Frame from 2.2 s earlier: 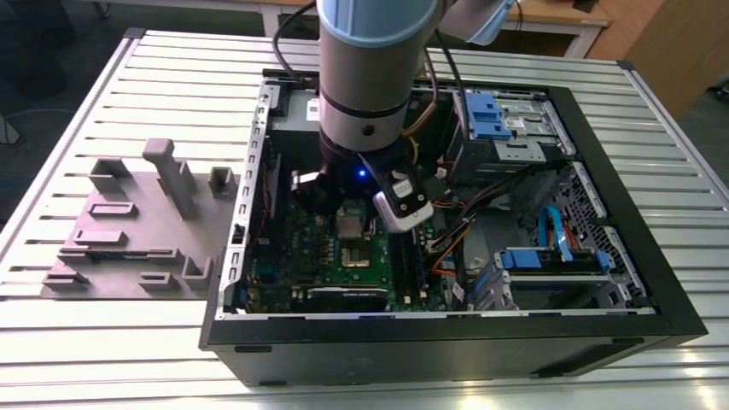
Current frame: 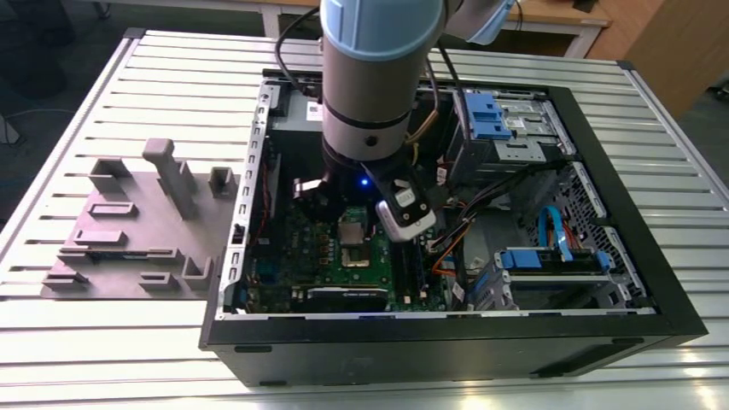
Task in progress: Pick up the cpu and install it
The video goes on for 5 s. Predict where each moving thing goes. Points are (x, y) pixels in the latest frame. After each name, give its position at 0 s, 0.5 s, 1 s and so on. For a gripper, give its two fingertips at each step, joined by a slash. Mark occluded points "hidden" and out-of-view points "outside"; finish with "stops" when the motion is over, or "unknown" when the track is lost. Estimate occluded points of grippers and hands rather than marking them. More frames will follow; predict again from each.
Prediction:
square silver CPU: (351, 233) (352, 235) (353, 237) (354, 239) (354, 241) (355, 242) (356, 243) stops
gripper: (369, 237)/(340, 238) (370, 238)/(341, 240) (371, 240)/(343, 242) (372, 243)/(343, 244) (373, 245)/(344, 246) (373, 246)/(345, 247) (376, 247)/(347, 249) (376, 249)/(348, 250) stops

